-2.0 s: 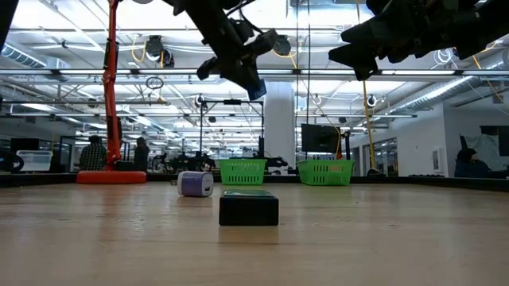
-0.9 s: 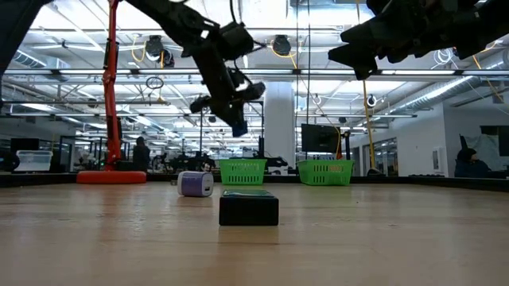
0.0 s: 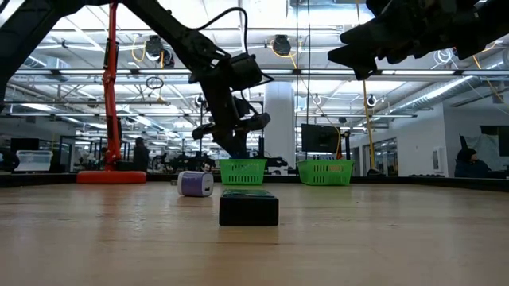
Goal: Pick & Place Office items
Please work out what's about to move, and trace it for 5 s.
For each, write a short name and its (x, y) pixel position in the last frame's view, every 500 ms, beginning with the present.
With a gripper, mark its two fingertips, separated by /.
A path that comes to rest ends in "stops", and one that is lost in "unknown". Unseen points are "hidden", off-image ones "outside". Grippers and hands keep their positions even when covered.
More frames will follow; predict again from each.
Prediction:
flat black box: (249, 207) (249, 207) (249, 207) (249, 207) (249, 207) (249, 207) (249, 207) (249, 207) (249, 207) (249, 207) (223, 204)
robot's left gripper: (240, 159)/(244, 158) (237, 159)/(248, 158) (245, 118)/(258, 115) (268, 48)/(278, 42) outside (262, 116)/(276, 104) (254, 164)/(277, 148) (255, 163)/(279, 146) (252, 164)/(277, 148) (245, 168)/(263, 149) (235, 192)/(250, 177)

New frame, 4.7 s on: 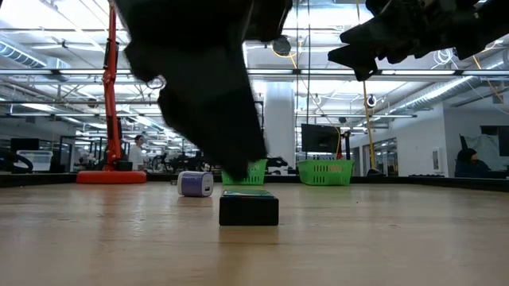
flat black box: (249, 207) (205, 202) (181, 199) (169, 199) (161, 199) (162, 198) (172, 192) (201, 97) (221, 42) (235, 57) (237, 80)
robot's left gripper: (246, 176)/(262, 157) (187, 199)/(195, 198) (149, 167)/(167, 165) (140, 174)/(174, 173) (127, 199)/(164, 204) (132, 198)/(162, 203) (153, 193)/(170, 198) (183, 130)/(197, 128) (207, 53)/(213, 42) (237, 67)/(239, 55) (234, 94)/(239, 87)
robot's right gripper: (344, 34)/(332, 51) (344, 34)/(332, 50) (343, 34)/(332, 50) (344, 34)/(332, 51) (344, 34)/(332, 51) (344, 34)/(332, 51) (344, 34)/(332, 51) (359, 21)/(345, 38) (374, 17)/(359, 34) (367, 27)/(355, 41) (364, 43)/(357, 52)

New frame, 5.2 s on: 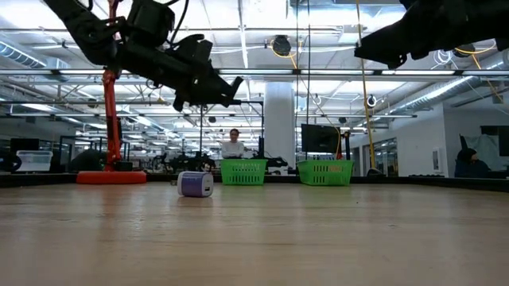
flat black box: (234, 89) (237, 113) (240, 136) (242, 155) hidden hidden hidden hidden hidden hidden hidden
robot's left gripper: (230, 99)/(235, 92) (228, 110)/(235, 105) (238, 138)/(245, 134) (235, 157)/(245, 154) (236, 156)/(247, 152) (246, 91)/(252, 83) (249, 15)/outside (207, 56)/(208, 45) (180, 134)/(183, 128) (184, 144)/(181, 139) (198, 176)/(191, 182)
robot's right gripper: (364, 39)/(357, 48) (360, 22)/(354, 33) (359, 15)/(353, 26) (359, 15)/(353, 26) (359, 15)/(353, 26) (360, 19)/(353, 30) (361, 19)/(353, 32) (365, 9)/(355, 25) (364, 12)/(354, 27) (362, 15)/(352, 30) (359, 18)/(350, 32)

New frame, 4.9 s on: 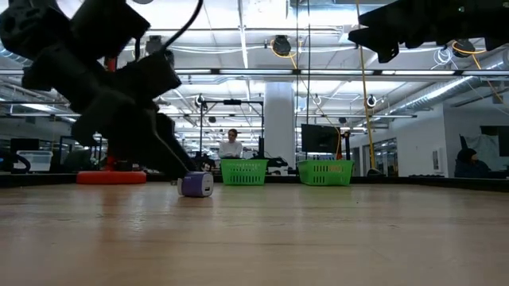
purple and white USB charger: (195, 184) (196, 184) (199, 182) (238, 124) (280, 68) (278, 58) (276, 48) (275, 44) (275, 43) (274, 43) (293, 29)
robot's left gripper: (197, 169)/(188, 173) (200, 187)/(195, 193) (201, 186)/(199, 189) (236, 134)/(238, 125) (277, 81)/(278, 62) (281, 74)/(283, 55) (272, 57)/(273, 39) (271, 57)/(272, 38) (270, 58)/(271, 38) (260, 58)/(260, 24) (221, 42)/(219, 16)
robot's right gripper: (360, 17)/(351, 32) (357, 18)/(348, 33) (357, 19)/(348, 33) (338, 43)/(330, 51) (316, 59)/(310, 50) (311, 46)/(302, 35) (299, 44)/(291, 35) (280, 45)/(277, 35) (280, 40)/(278, 35) (281, 40)/(278, 36) (301, 25)/(298, 27)

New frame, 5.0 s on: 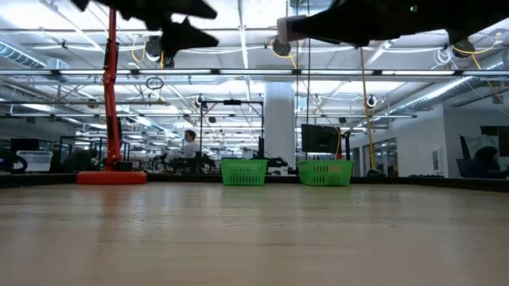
purple and white USB charger: (293, 29) (320, 91) (333, 131) (337, 145) hidden hidden hidden hidden hidden hidden hidden
robot's left gripper: (221, 42)/(219, 16) (173, 65)/(165, 39) (167, 73)/(162, 51) (167, 74)/(162, 50) (167, 73)/(162, 51) (163, 59)/(156, 33) (147, 72)/(143, 53) (138, 78)/(135, 61) (124, 82)/(122, 67) (117, 87)/(115, 73) (116, 88)/(115, 75)
robot's right gripper: (301, 25)/(298, 27) (325, 87)/(327, 90) (337, 128)/(342, 129) (339, 146)/(345, 146) (336, 144)/(344, 144) (333, 122)/(340, 124) (343, 87)/(348, 91) (368, 67)/(368, 76) (390, 64)/(388, 73) (397, 74)/(394, 82) (387, 80)/(384, 88)

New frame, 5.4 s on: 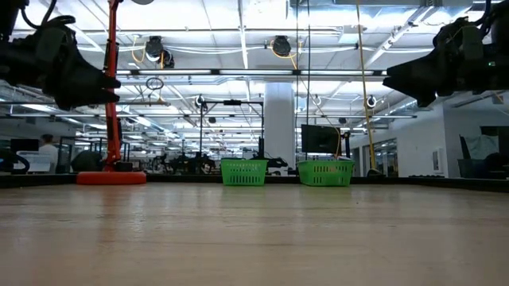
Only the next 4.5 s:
robot's right gripper: (388, 81)/(384, 89) (389, 94)/(385, 100) (389, 101)/(385, 107) stops

